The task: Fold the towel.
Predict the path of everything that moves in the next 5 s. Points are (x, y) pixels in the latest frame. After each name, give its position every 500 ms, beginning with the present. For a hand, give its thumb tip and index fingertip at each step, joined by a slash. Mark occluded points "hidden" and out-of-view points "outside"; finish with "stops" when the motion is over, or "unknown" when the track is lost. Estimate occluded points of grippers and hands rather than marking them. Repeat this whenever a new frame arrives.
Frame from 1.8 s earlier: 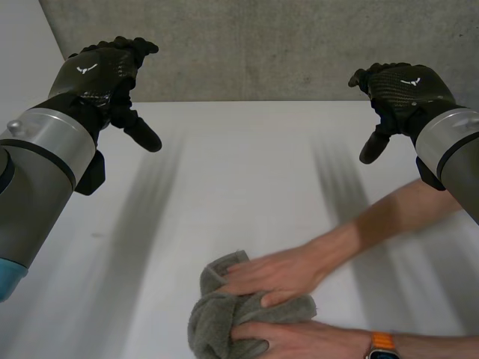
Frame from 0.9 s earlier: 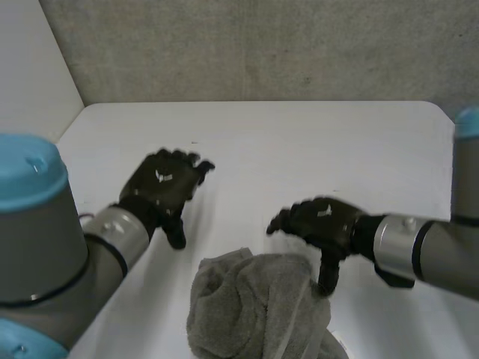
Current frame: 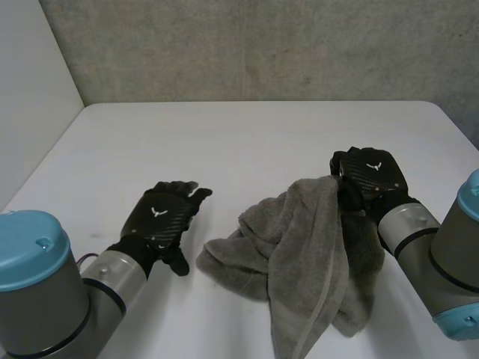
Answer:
gray towel: (301, 258) (310, 255) (302, 245) (280, 230) (259, 215) (247, 215) (244, 220) (248, 191) (248, 156) (242, 148) (236, 163)
left robot hand: (183, 271)/(210, 192) (215, 259)/(236, 209) (218, 237)/(235, 203) (202, 209)/(215, 181) (185, 182)/(196, 158) (169, 184)/(180, 162) (159, 198)/(170, 174) (124, 146)/(136, 120) (94, 83)/(106, 59) (104, 89)/(115, 68) (96, 93)/(103, 69)
right robot hand: (346, 202)/(335, 176) (356, 202)/(345, 175) (358, 192)/(346, 159) (353, 176)/(339, 132) (348, 159)/(333, 105) (327, 206)/(308, 146) (309, 238)/(292, 191) (367, 136)/(356, 109) (427, 54)/(413, 28) (398, 76)/(386, 54) (402, 95)/(390, 74)

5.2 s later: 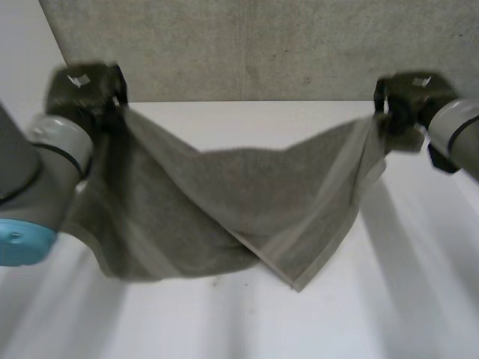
gray towel: (232, 202) (236, 228) (221, 217) (213, 211) (206, 206) (201, 207) (206, 208) (231, 201) (242, 178) (254, 166) (251, 194)
left robot hand: (117, 127)/(123, 107) (147, 191)/(154, 175) (131, 162)/(138, 143) (137, 138)/(146, 115) (142, 114)/(154, 87) (145, 117)/(157, 91) (151, 136)/(163, 110) (163, 159)/(176, 136) (178, 142)/(187, 124) (165, 183)/(175, 160) (172, 220)/(184, 196)
right robot hand: (391, 132)/(379, 113) (382, 197)/(368, 143) (323, 260)/(297, 195) (270, 253)/(252, 198) (217, 246)/(207, 200) (204, 237)/(203, 204) (246, 215)/(243, 192) (338, 162)/(317, 140) (336, 125)/(322, 104) (336, 178)/(316, 152) (348, 240)/(318, 190)

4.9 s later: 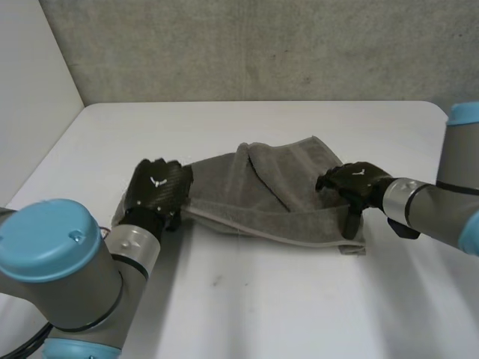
gray towel: (251, 194) (254, 192) (258, 191) (267, 176) (275, 162) (275, 158) (262, 171) (249, 183) (242, 193) (242, 191) (244, 188)
left robot hand: (174, 224)/(185, 200) (168, 205)/(180, 179) (166, 212)/(178, 187) (145, 190)/(160, 162) (125, 167)/(142, 136) (116, 163)/(135, 132) (127, 185)/(142, 159) (137, 208)/(150, 186) (143, 225)/(153, 205) (129, 219)/(140, 198) (134, 232)/(145, 209)
right robot hand: (349, 236)/(318, 188) (344, 259)/(320, 199) (354, 230)/(350, 176) (381, 179)/(372, 136) (407, 128)/(394, 97) (413, 116)/(398, 90) (389, 164)/(374, 132) (364, 211)/(350, 174) (350, 246)/(342, 214) (352, 245)/(350, 223) (374, 215)/(365, 196)

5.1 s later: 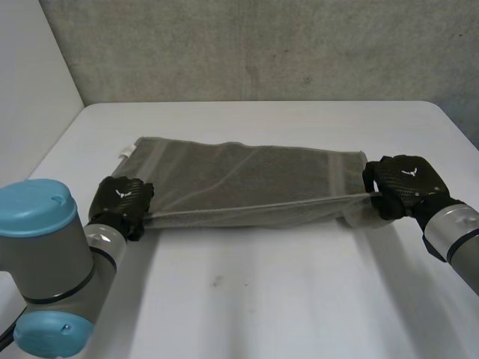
gray towel: (245, 187) (251, 185) (257, 183) (262, 186) (260, 206) (258, 226) (260, 217) (259, 204) (259, 202) (265, 201) (279, 201)
left robot hand: (136, 236)/(147, 212) (133, 233)/(142, 209) (130, 230)/(138, 205) (122, 229)/(131, 204) (99, 239)/(110, 217) (75, 249)/(89, 229) (87, 205)/(96, 189) (118, 183)/(124, 171) (129, 177)/(132, 136) (134, 180)/(135, 120) (131, 196)/(129, 132)
right robot hand: (379, 208)/(369, 189) (399, 195)/(390, 177) (418, 181)/(410, 165) (436, 177)/(428, 162) (447, 208)/(436, 195) (458, 239)/(445, 228) (425, 203)/(408, 188) (386, 174)/(372, 156) (389, 163)/(373, 127) (400, 165)/(384, 123) (424, 189)/(409, 159)

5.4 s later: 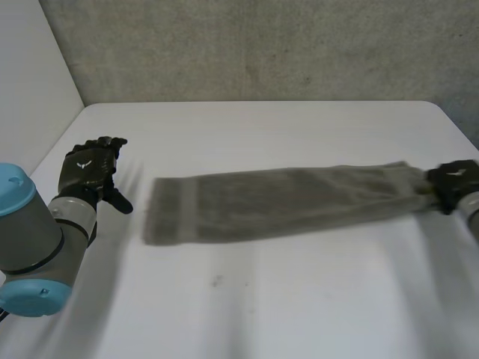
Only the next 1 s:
gray towel: (290, 202) (284, 205) (277, 207)
right robot hand: (443, 209)/(430, 187) (340, 231)/(318, 207) (236, 254)/(206, 228)

